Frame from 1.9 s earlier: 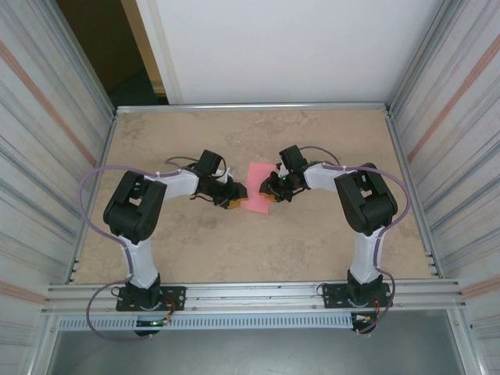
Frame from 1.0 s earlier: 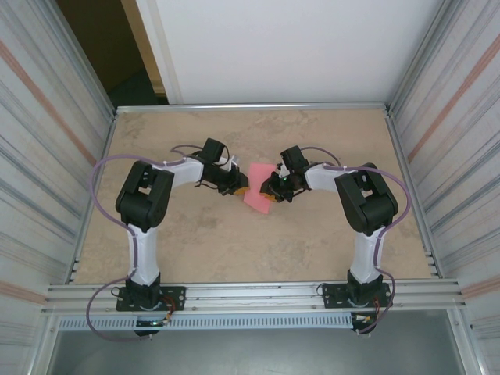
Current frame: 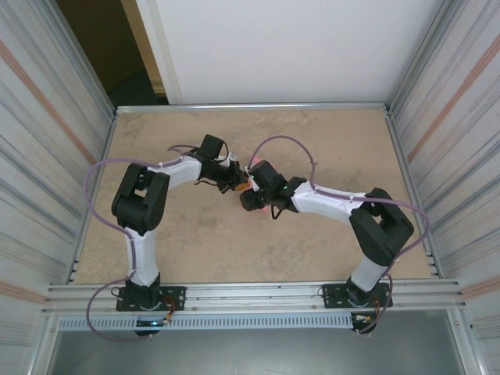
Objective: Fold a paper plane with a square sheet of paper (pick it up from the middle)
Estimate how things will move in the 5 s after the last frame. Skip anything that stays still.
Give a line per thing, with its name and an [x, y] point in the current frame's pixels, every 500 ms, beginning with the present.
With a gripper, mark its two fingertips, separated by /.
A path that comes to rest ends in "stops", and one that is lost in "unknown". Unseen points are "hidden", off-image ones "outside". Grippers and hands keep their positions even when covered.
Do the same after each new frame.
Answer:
pink sheet of paper: [259, 187] [259, 185] [259, 185] [262, 187] [254, 193] [249, 196] stops
robot's left gripper: [249, 185]/[249, 185] [249, 185]/[249, 185] [249, 185]/[249, 185] [242, 184]/[246, 180] [244, 176]/[248, 172] [249, 186]/[251, 185] [248, 187]/[250, 186] [248, 187]/[250, 186] [248, 187]/[250, 186] [247, 186]/[250, 184] [241, 185]/[243, 184]
robot's right gripper: [246, 199]/[258, 193] [247, 202]/[261, 195] [252, 194]/[258, 191] [257, 195]/[257, 195] [248, 204]/[248, 204] [246, 212]/[246, 211] [253, 207]/[253, 207] stops

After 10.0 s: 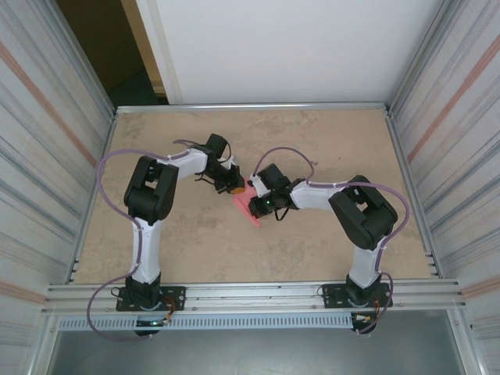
robot's left gripper: [243, 191]/[245, 190] [243, 191]/[245, 190] [237, 186]/[239, 185] [243, 200]/[244, 200] [246, 204]/[246, 204] [245, 207]/[246, 206] stops
robot's right gripper: [251, 210]/[251, 209] [250, 209]/[251, 209] [250, 209]/[251, 209] [250, 209]/[251, 209] [250, 209]/[250, 209] [250, 209]/[250, 209] [250, 209]/[250, 209] [249, 207]/[254, 206] [256, 200]/[260, 199] [250, 215]/[250, 215] [251, 213]/[251, 213]

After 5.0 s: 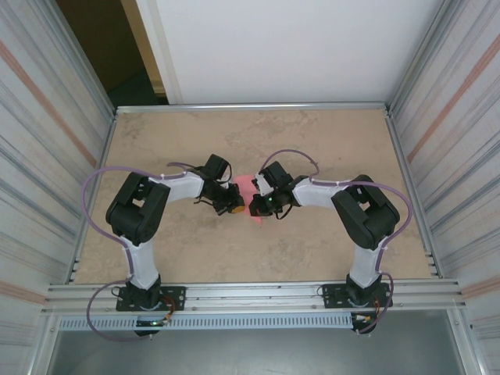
robot's right gripper: [251, 213]/[251, 213] [251, 213]/[251, 213] [249, 216]/[249, 216] [251, 216]/[251, 216] [251, 216]/[252, 216] [257, 221]/[258, 220] [263, 220]/[264, 220] [255, 215]/[256, 215] stops

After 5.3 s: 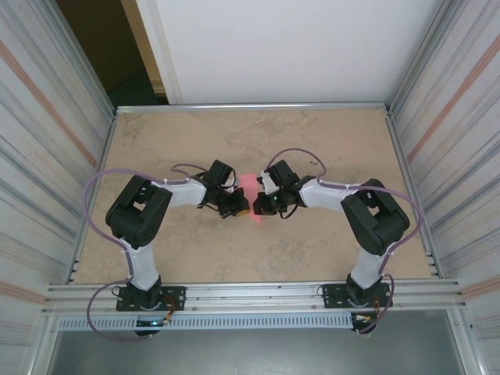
robot's left gripper: [248, 211]/[249, 211] [248, 211]/[248, 210] [242, 206]/[243, 205] [230, 197]/[231, 196] [222, 184]/[225, 182] [225, 200]/[232, 195] [230, 203]/[237, 197] [234, 204]/[240, 199] [237, 202]/[241, 198] [241, 198]/[244, 194] [243, 196]/[243, 196]
robot's right gripper: [254, 211]/[254, 211] [254, 218]/[254, 218] [255, 218]/[255, 218] [255, 218]/[255, 218] [251, 208]/[256, 209] [252, 199]/[258, 201] [252, 198]/[256, 199] [254, 200]/[256, 201] [255, 200]/[257, 201] [255, 200]/[257, 200] [257, 196]/[263, 198]

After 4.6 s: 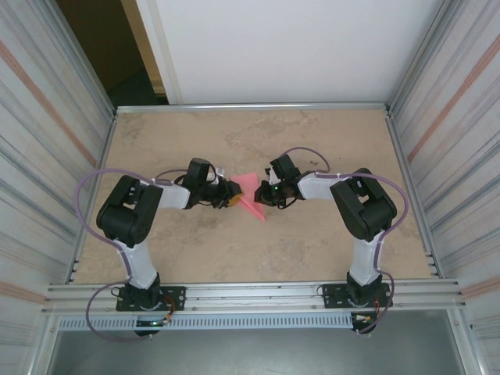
robot's left gripper: [242, 198]/[244, 194] [243, 195]/[243, 195] [241, 193]/[241, 193] [239, 194]/[239, 194] [239, 193]/[240, 192] [239, 192]/[240, 191] [241, 192]/[241, 192] [241, 192]/[242, 191] [231, 188]/[237, 183] [222, 189]/[228, 183] [239, 191]/[246, 185]
robot's right gripper: [255, 200]/[257, 200] [259, 192]/[267, 194] [253, 201]/[262, 198] [249, 206]/[257, 202] stops

